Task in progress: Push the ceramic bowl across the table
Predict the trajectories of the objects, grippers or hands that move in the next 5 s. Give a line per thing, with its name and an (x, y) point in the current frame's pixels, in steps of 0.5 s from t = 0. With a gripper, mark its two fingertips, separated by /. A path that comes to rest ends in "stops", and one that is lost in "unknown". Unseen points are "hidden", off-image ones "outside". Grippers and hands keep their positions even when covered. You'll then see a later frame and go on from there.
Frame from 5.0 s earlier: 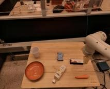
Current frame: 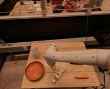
robot's right gripper: (53, 71)/(47, 62) (50, 69)/(47, 65) (46, 68)/(46, 67) (43, 69)/(43, 68) (41, 69)/(40, 69) (40, 69)/(40, 69) (42, 70)/(42, 69) (44, 70)/(44, 70) (47, 70)/(47, 70) (49, 69)/(49, 69) (50, 68)/(50, 67)

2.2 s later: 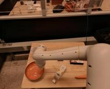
robot's right gripper: (40, 70)/(39, 69) (41, 69)/(40, 69) (42, 70)/(42, 69) (46, 70)/(45, 70) (49, 70)/(48, 69) (49, 69)/(48, 68) (50, 68)/(50, 67) (51, 67)/(50, 66) (50, 66)/(50, 66) stops

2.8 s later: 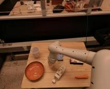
robot's right gripper: (50, 68)/(50, 67) (50, 67)/(50, 67) (50, 66)/(50, 66) stops

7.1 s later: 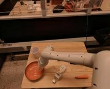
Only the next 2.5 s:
orange ceramic bowl: (35, 71) (35, 71) (36, 71) (39, 70) (44, 69) (48, 67)
robot's right gripper: (40, 70)/(39, 70) (39, 71)/(38, 72) (41, 72)/(40, 72) (44, 71)/(43, 71) (50, 70)/(49, 70) (55, 69)/(54, 69)

